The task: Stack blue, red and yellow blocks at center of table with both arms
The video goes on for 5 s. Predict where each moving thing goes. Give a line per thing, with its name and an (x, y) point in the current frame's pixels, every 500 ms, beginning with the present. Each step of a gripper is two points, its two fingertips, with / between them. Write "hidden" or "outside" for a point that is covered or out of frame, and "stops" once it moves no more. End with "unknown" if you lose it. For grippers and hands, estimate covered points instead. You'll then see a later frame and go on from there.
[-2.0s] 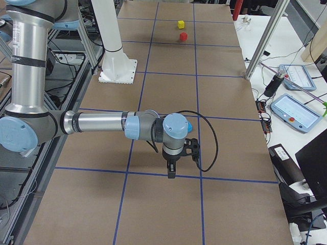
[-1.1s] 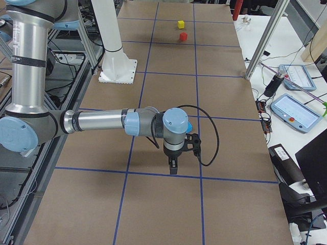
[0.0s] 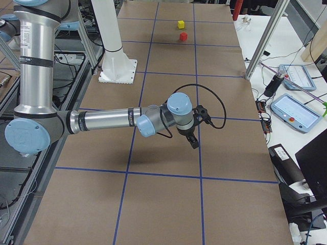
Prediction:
blue block: hidden (186, 128) (186, 128) (186, 128) (188, 123) (194, 111) (193, 96) (189, 80) (186, 71) stops
robot's right gripper: (185, 132)/(194, 146) (181, 117)/(189, 129) (180, 120)/(187, 132) (179, 124)/(185, 135) (180, 121)/(185, 130) (187, 112)/(191, 118) (190, 94)/(192, 100) (185, 75)/(186, 80) (182, 70)/(183, 75) (181, 70)/(182, 76) (185, 64)/(187, 71)

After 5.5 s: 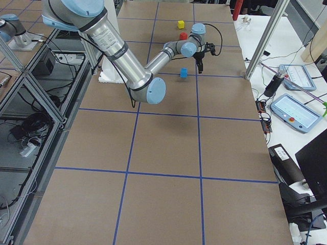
red block: (183, 37) (183, 37) (183, 37) (183, 37) (183, 37) (184, 36) (185, 38) (187, 43) (188, 50) (187, 58) (185, 65)
robot's left gripper: outside (196, 8)/(192, 12) (192, 23)/(187, 28) (188, 30)/(182, 34) (187, 35)/(181, 39) (185, 38)/(181, 41) (187, 37)/(184, 39) (194, 39)/(192, 42) (190, 52)/(190, 55) (187, 64)/(188, 68) (187, 66)/(187, 70)
robot's right gripper: (199, 66)/(202, 75) (212, 81)/(217, 91) (216, 108)/(224, 121) (212, 124)/(221, 138) (212, 125)/(221, 139) (212, 125)/(221, 139) (208, 131)/(217, 145) (197, 148)/(203, 164) (193, 155)/(198, 171) stops

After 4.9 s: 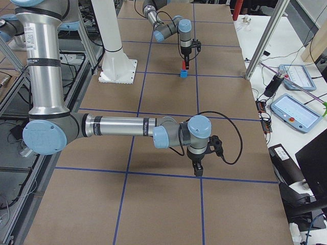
robot's left gripper: (187, 66)/(187, 70) (186, 67)/(187, 71) (186, 67)/(186, 72) (186, 67)/(185, 72) (186, 67)/(185, 72) (185, 67)/(185, 72) (186, 62)/(185, 69) (189, 39)/(186, 45) (194, 14)/(189, 19) (188, 10)/(183, 15) (188, 15)/(183, 19)

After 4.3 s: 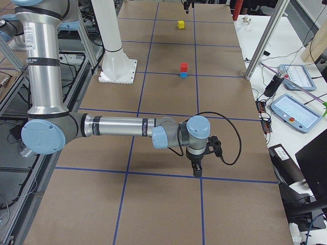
yellow block: (181, 24) (181, 24) (181, 24) (181, 24) (181, 24) (181, 24) (181, 24) (186, 22) (189, 23) (189, 36) (188, 49)
robot's left gripper: (190, 9)/(185, 14) (188, 13)/(183, 18) (186, 16)/(183, 20) (184, 15)/(184, 19) (182, 19)/(183, 23) (180, 22)/(181, 27) (179, 25)/(179, 29) (181, 24)/(181, 27) (189, 25)/(189, 28) (186, 42)/(186, 46) (184, 54)/(184, 59)

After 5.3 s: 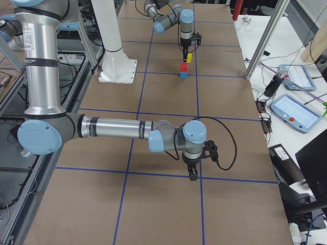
robot's left gripper: (185, 58)/(185, 63) (185, 61)/(185, 65) (184, 62)/(184, 66) (182, 63)/(182, 67) (182, 63)/(182, 67) (182, 62)/(182, 68) (182, 60)/(182, 67) (185, 47)/(184, 54) (193, 22)/(190, 28) outside/(191, 4) outside

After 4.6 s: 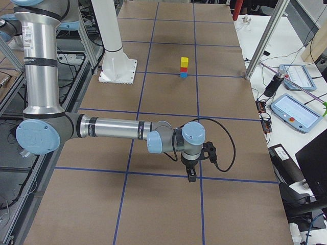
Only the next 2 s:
robot's left gripper: outside/(190, 0) outside outside stops

